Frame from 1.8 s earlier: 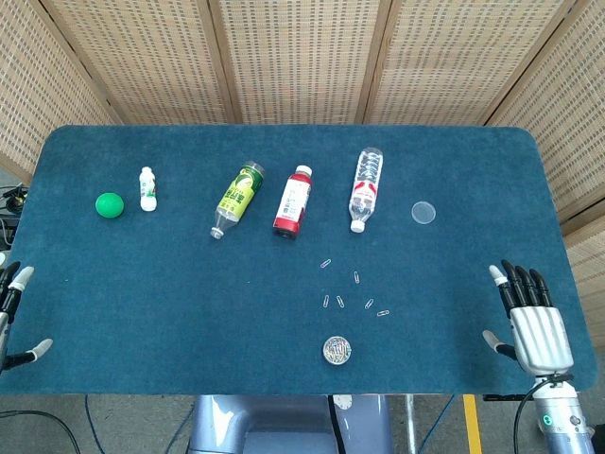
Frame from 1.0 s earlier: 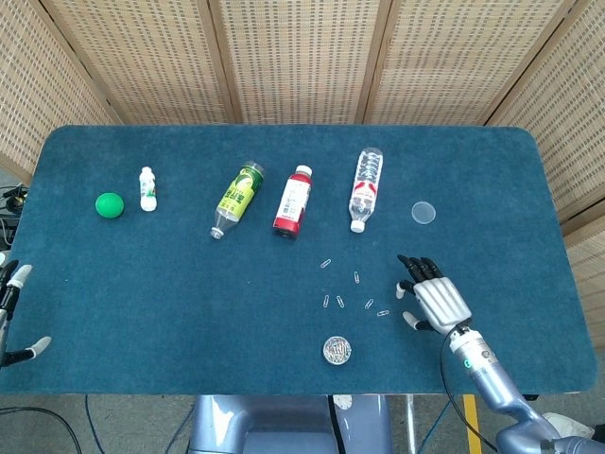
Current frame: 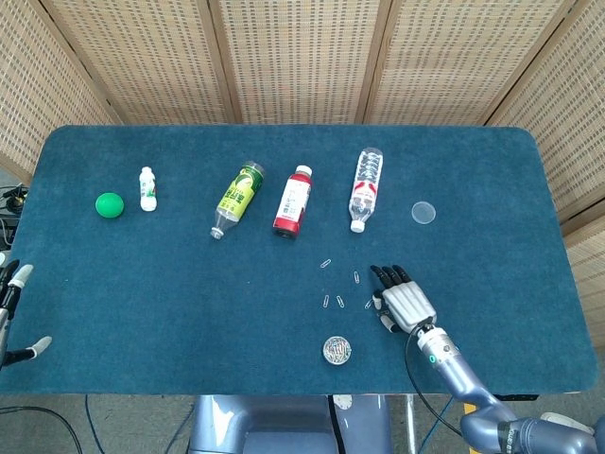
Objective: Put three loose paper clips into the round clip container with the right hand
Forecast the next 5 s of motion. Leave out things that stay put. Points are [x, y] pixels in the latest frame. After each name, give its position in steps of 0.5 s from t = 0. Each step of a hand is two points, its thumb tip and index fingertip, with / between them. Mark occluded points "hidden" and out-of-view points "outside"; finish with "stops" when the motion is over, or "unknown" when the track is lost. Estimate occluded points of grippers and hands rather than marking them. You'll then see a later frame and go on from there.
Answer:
silver paper clip: [383, 313] [383, 313] [382, 313] [382, 313] hidden hidden hidden hidden hidden [336, 351] [336, 351]
right robot hand: [382, 317]/[379, 307] [381, 316]/[380, 309] [381, 315]/[380, 311] [379, 315]/[379, 311] [373, 318]/[372, 315] [348, 337]/[346, 334] [328, 350]/[325, 347] [329, 351]/[325, 348] [338, 340]/[332, 330] [355, 313]/[352, 303] [367, 305]/[365, 299]

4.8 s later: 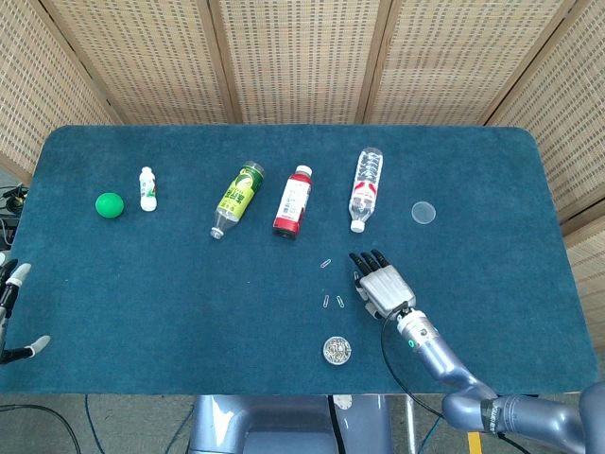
right robot hand: [367, 305]/[366, 299] [367, 305]/[364, 300] [369, 305]/[367, 301] [373, 306]/[370, 301] [375, 308]/[371, 301] [372, 310]/[369, 300] [371, 309]/[369, 299] [372, 309]/[369, 301] [371, 308]/[371, 305] [367, 310]/[367, 307] [351, 328]/[350, 325]

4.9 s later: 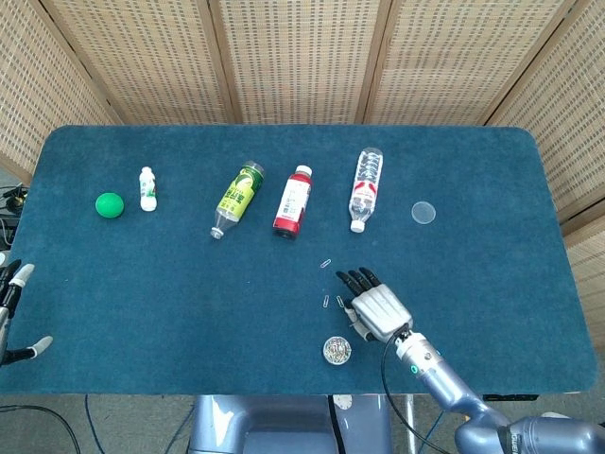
right robot hand: [355, 323]/[354, 321] [336, 345]/[332, 341] [337, 348]/[331, 343] [338, 345]/[332, 339] [345, 321]/[342, 315] [357, 288]/[357, 284] [358, 286]/[348, 270] [363, 288]/[350, 269] [377, 295]/[365, 276] [373, 290]/[361, 273] [367, 288]/[356, 273]

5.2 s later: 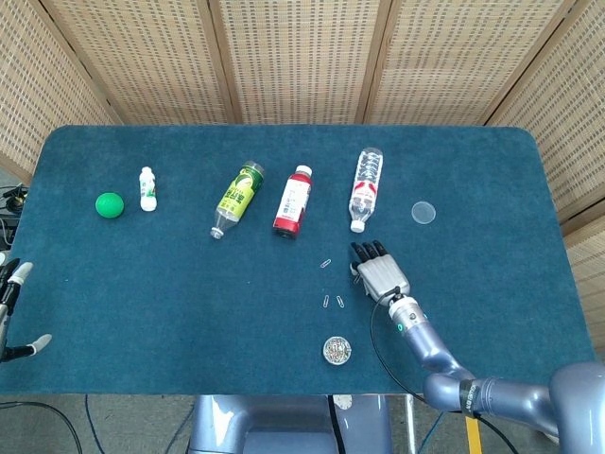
right robot hand: [366, 288]/[354, 274] [372, 295]/[363, 285] [366, 288]/[359, 270] [361, 288]/[357, 278] [360, 289]/[357, 279] [360, 288]/[358, 281] [360, 287]/[360, 282] [361, 286]/[360, 283] [358, 286]/[357, 283] [351, 300]/[349, 296] [340, 337]/[337, 333]

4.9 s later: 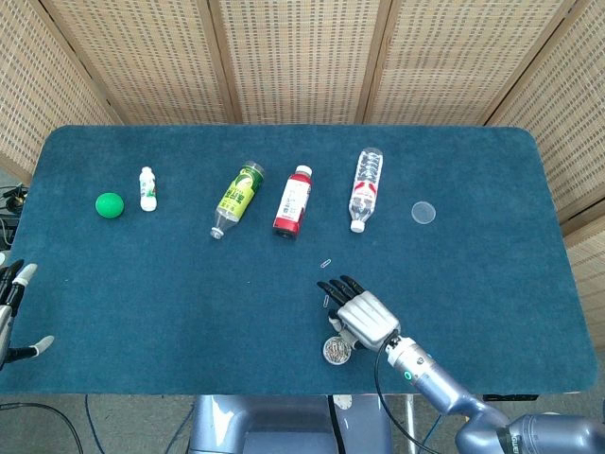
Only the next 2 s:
right robot hand: [341, 333]/[338, 329] [336, 355]/[331, 351] [331, 355]/[326, 351] [349, 343]/[337, 324] [373, 323]/[354, 286]

